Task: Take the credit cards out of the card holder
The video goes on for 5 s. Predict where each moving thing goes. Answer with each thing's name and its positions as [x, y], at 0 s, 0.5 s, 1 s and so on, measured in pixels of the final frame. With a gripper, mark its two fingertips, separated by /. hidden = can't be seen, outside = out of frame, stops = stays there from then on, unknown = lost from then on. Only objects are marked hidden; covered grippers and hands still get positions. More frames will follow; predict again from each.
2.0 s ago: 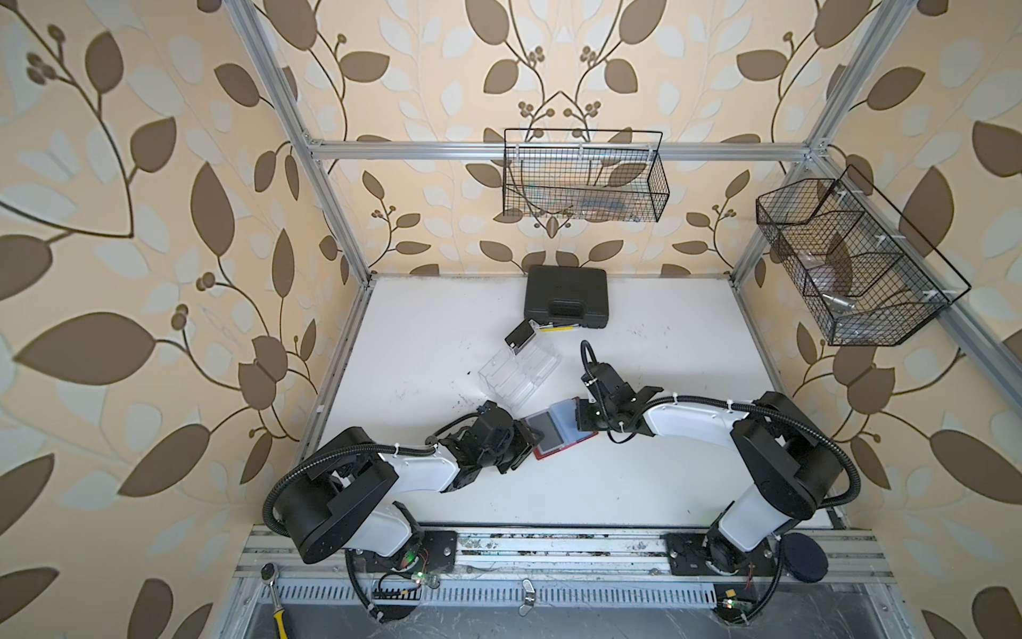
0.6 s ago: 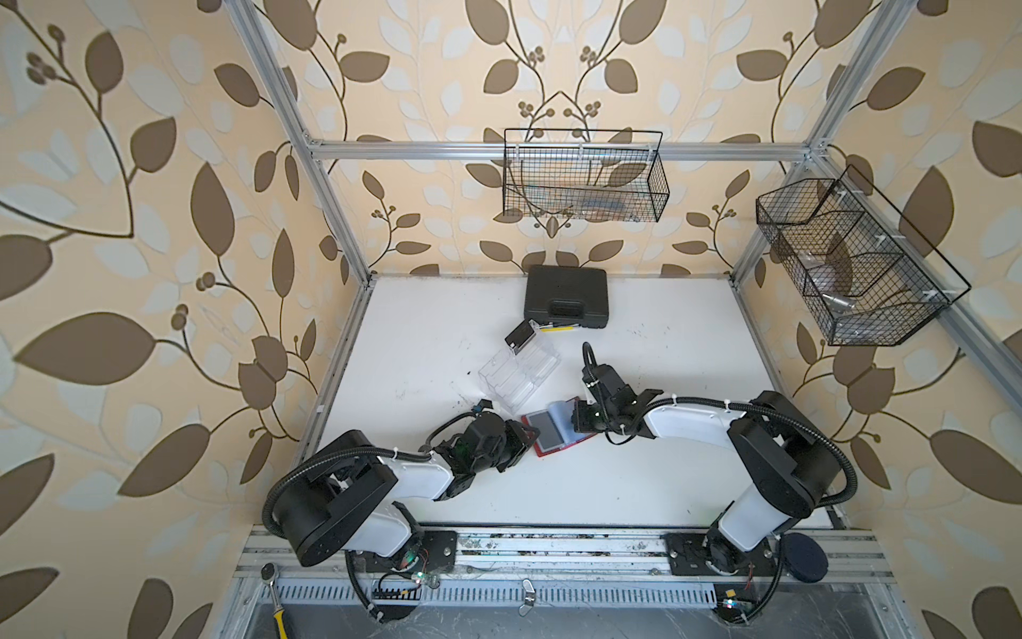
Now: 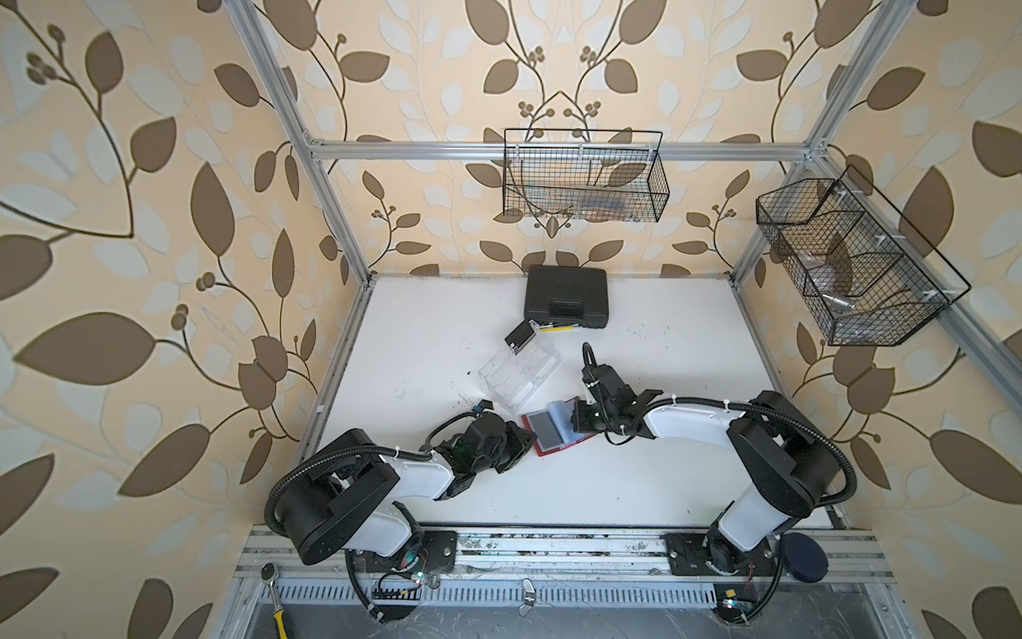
black credit card: [545, 431] [545, 431] [545, 431] [545, 431] [546, 431] [549, 431] [553, 429] [557, 428] hidden hidden [565, 428]
robot's right gripper: [573, 422]/[575, 423] [565, 424]/[585, 425] [547, 427]/[586, 420] [545, 450]/[582, 439] [547, 445]/[583, 436] [542, 445]/[578, 434] [551, 439]/[581, 432] [546, 435]/[577, 427] [544, 447]/[572, 437] [550, 446]/[571, 438] [555, 439]/[575, 433]

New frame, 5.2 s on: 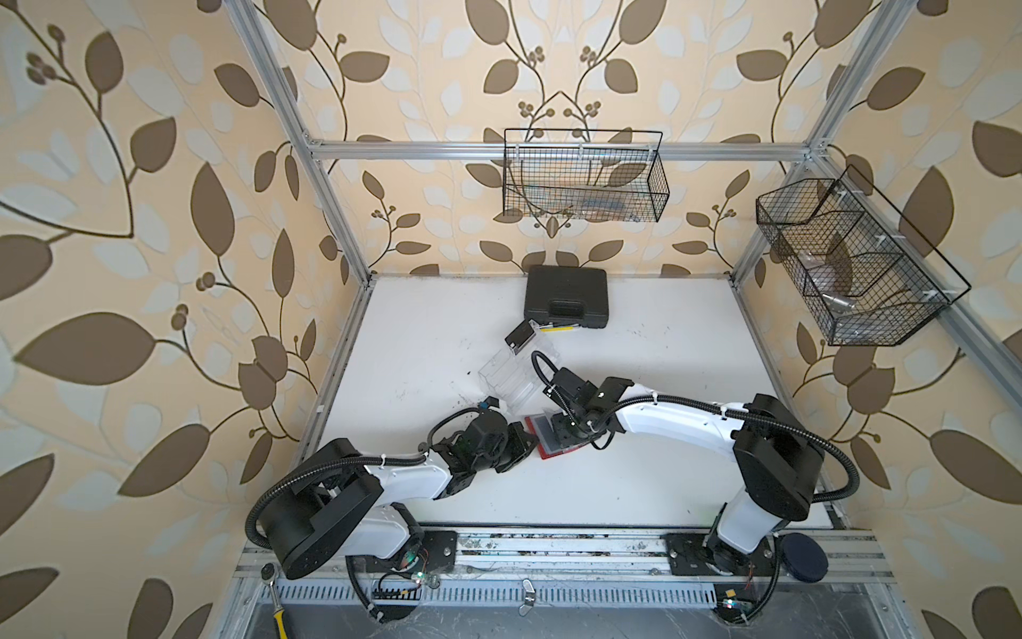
black credit card: [565, 428] [571, 428] [572, 429] [569, 430] [566, 430] [563, 431] [561, 431] [557, 432] [553, 435] stops
robot's left gripper: [537, 441]/[537, 441] [533, 446]/[535, 444] [528, 439]/[541, 431] [550, 441]/[562, 433] [551, 444]/[559, 438] stops
robot's right gripper: [557, 436]/[576, 431] [572, 429]/[595, 425] [583, 421]/[589, 420] [582, 428]/[585, 429] [577, 428]/[578, 428] stops

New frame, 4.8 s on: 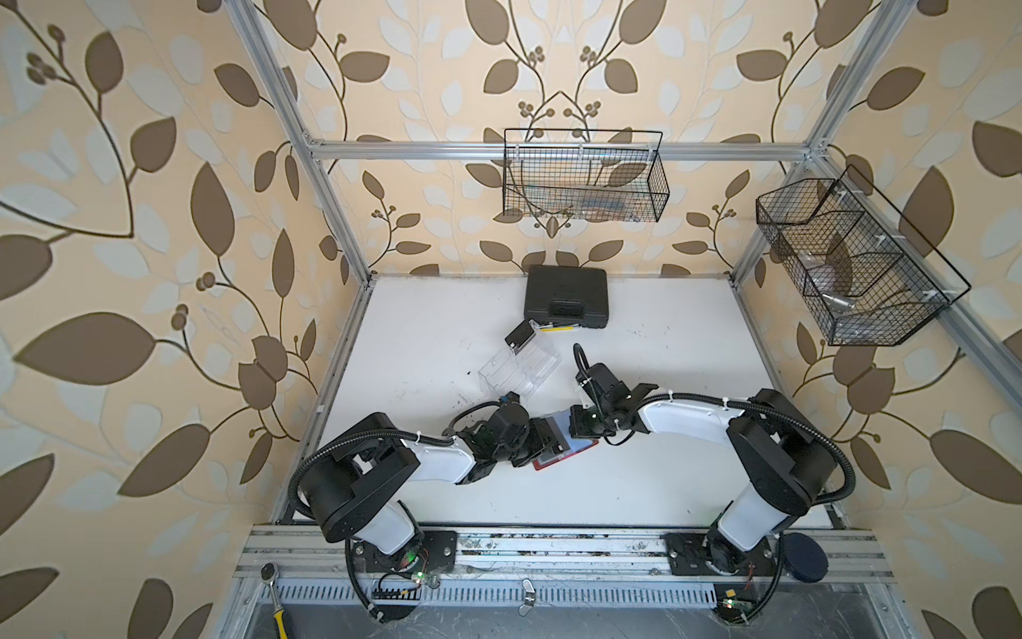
black credit card: [549, 436] [542, 438] [530, 403] [529, 362] [522, 345] [521, 337] stops
robot's left gripper: [554, 439]/[554, 439] [544, 439]/[545, 439] [529, 399]/[530, 399] [527, 368]/[527, 368] [513, 349]/[514, 349] [522, 327]/[522, 327] [520, 328]/[520, 328] stops
robot's right gripper: [570, 431]/[571, 431] [570, 431]/[571, 431] [562, 408]/[589, 406] [583, 371]/[612, 371] [599, 376]/[628, 374] [606, 376]/[633, 373] stops

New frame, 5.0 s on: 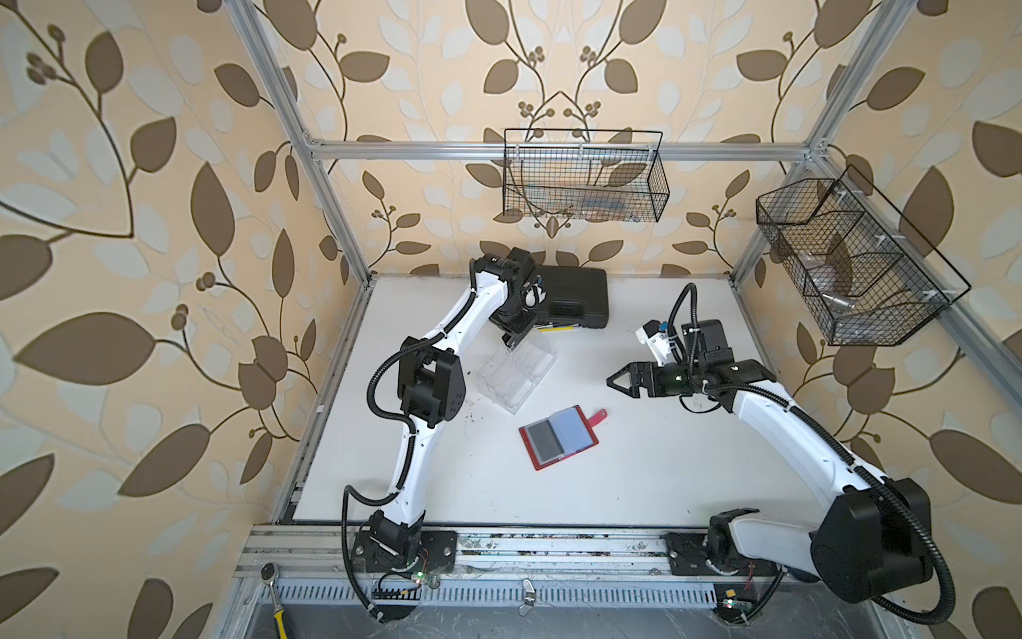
robot's left gripper: [519, 335]/[520, 335] [519, 334]/[519, 334] [517, 325]/[518, 326] [516, 327]/[517, 327] [515, 334]/[516, 334] [513, 334]/[518, 337] [500, 306]/[519, 315] [498, 367]/[521, 362] [519, 453]/[535, 444] [524, 459]/[533, 452] [535, 451]/[539, 448]
robot's right gripper: [608, 381]/[633, 381] [608, 382]/[633, 381] [608, 382]/[633, 381] [608, 382]/[633, 381] [608, 382]/[633, 381] [607, 383]/[632, 382] [609, 381]/[635, 381] [597, 408]/[622, 407] [582, 434]/[589, 434] stops

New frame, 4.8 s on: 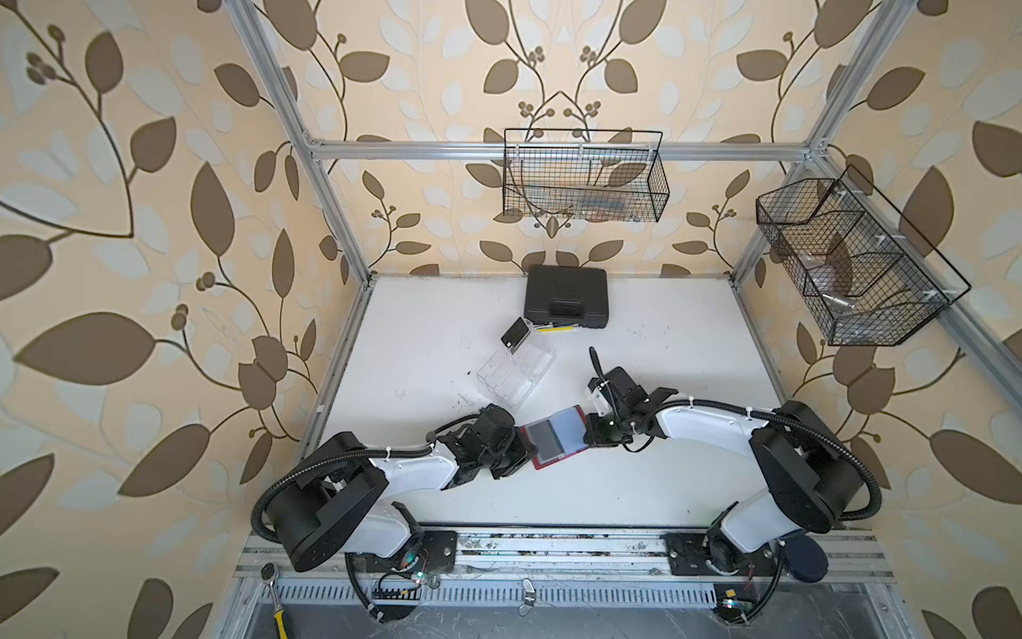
black credit card with light print: [545, 439] [550, 433] [557, 425] [559, 423] [562, 423] [565, 423] [566, 423] [569, 423] [577, 422] [586, 423] [589, 427]
robot's left gripper: [531, 455]/[536, 451] [540, 445]/[541, 445] [552, 433]/[552, 433] [554, 431]/[554, 430] [558, 434]/[559, 433] [559, 434]/[561, 432] [560, 433]/[560, 432] [560, 434]/[560, 434] [561, 433]/[561, 432] [556, 439]/[557, 439] [542, 433]/[554, 427]
robot's right gripper: [584, 440]/[587, 440] [584, 437]/[585, 437] [581, 433]/[591, 434] [566, 425]/[589, 425] [561, 439]/[585, 437] [564, 438]/[587, 436] [564, 436]/[588, 435] [565, 442]/[587, 441] [575, 433]/[595, 434] [588, 425]/[611, 428] [601, 420]/[609, 422]

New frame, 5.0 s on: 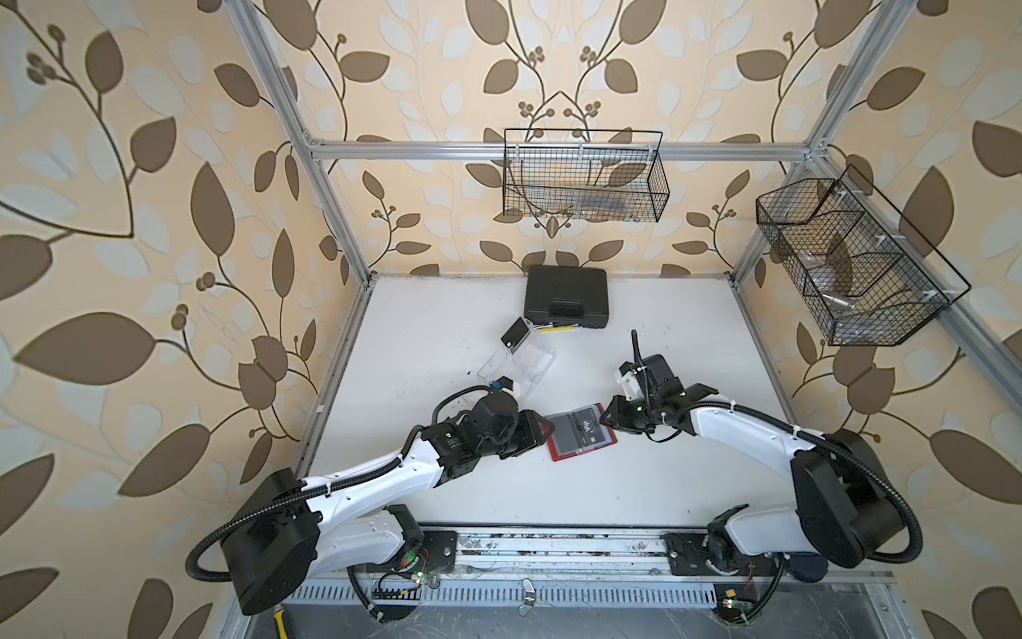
black credit card with light print: [589, 427] [586, 428] [580, 428] [577, 430] [569, 433] [559, 435] [542, 407] [524, 347] [489, 356] stops
robot's left gripper: [542, 433]/[554, 427] [569, 437]/[577, 432] [575, 432]/[579, 428] [571, 433]/[574, 430] [570, 432]/[570, 432] [554, 432]/[555, 432] [539, 410]/[540, 410] [521, 348]/[522, 349] [488, 356]/[489, 356] stops
robot's right gripper: [601, 420]/[609, 422] [599, 423]/[603, 424] [594, 425]/[597, 425] [594, 426]/[596, 427] [593, 427]/[595, 428] [594, 427]/[595, 428] [594, 419]/[601, 420] [594, 383]/[625, 381] stops

